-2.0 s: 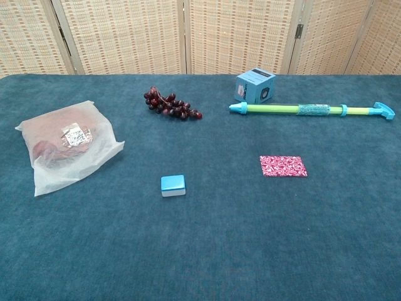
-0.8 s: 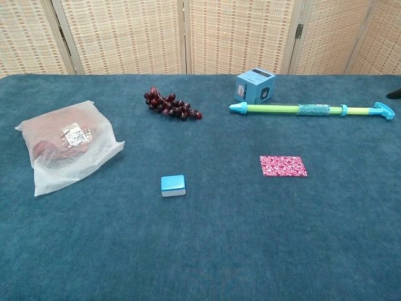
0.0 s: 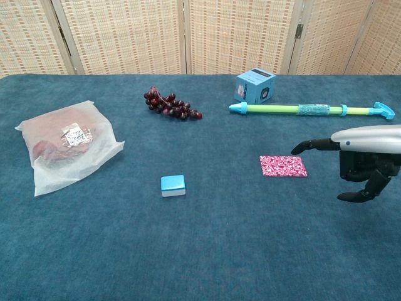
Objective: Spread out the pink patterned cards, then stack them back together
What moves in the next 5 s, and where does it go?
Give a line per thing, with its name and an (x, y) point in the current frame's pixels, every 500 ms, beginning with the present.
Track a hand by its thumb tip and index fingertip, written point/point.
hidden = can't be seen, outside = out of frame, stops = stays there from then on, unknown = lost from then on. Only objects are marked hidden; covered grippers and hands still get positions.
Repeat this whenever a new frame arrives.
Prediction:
pink patterned card: (283, 166) (283, 166) (283, 166) (302, 162) (313, 158) (314, 157) (319, 155) (326, 150) stops
pink patterned card: (283, 166) (283, 166) (283, 166) (290, 164) (293, 164) (293, 164) (293, 164) (293, 164) (293, 164) (296, 172) (297, 177)
black and silver robot hand: (338, 197)/(292, 153) (316, 203)/(276, 164) (311, 204)/(273, 167) (332, 203)/(293, 165) (352, 199)/(312, 161) (349, 194)/(310, 158) (344, 191)/(308, 157) (343, 188)/(308, 153) (327, 194)/(291, 159) (330, 206)/(290, 168) (341, 210)/(296, 168)

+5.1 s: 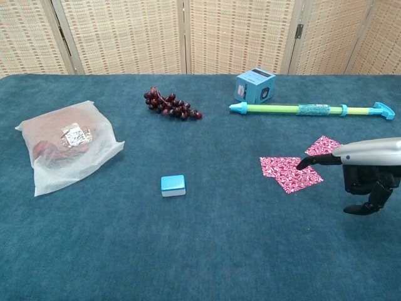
pink patterned card: (298, 177) (298, 177) (304, 191) (304, 191) (307, 193) (317, 202) stops
black and silver robot hand: (344, 210)/(297, 168) (340, 208)/(297, 171) (351, 223)/(303, 182) (358, 225)/(308, 184) (356, 221)/(308, 181) (366, 223)/(316, 179) (333, 183)/(299, 141) (297, 176)/(279, 148) (285, 178)/(271, 156) (287, 178)/(274, 156) (285, 178)/(274, 154)

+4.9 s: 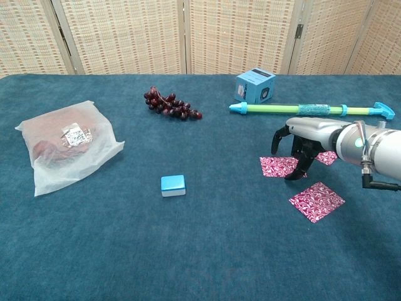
pink patterned card: (283, 167) (283, 167) (283, 167) (296, 148) (320, 143) (324, 149) (325, 145) (324, 147) stops
black and silver robot hand: (285, 178)/(274, 153) (284, 179)/(276, 156) (285, 179)/(277, 157) (302, 159)/(288, 139) (328, 153)/(309, 135) (333, 159)/(314, 141) (334, 154)/(314, 137) (335, 155)/(313, 137) (331, 154)/(304, 129) (342, 182)/(304, 146) (345, 212)/(304, 173)

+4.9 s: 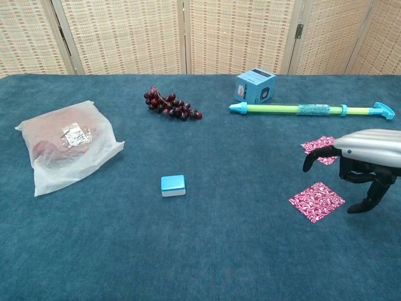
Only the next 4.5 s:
pink patterned card: (317, 202) (317, 202) (317, 202) (320, 203) (326, 169) (326, 158) (325, 150) stops
black and silver robot hand: (348, 211)/(305, 171) (335, 213)/(302, 182) (334, 214)/(303, 186) (333, 214)/(308, 189) (338, 180)/(316, 157) (337, 167)/(317, 147) (336, 158)/(317, 140) (336, 156)/(314, 138) (342, 148)/(317, 126) outside

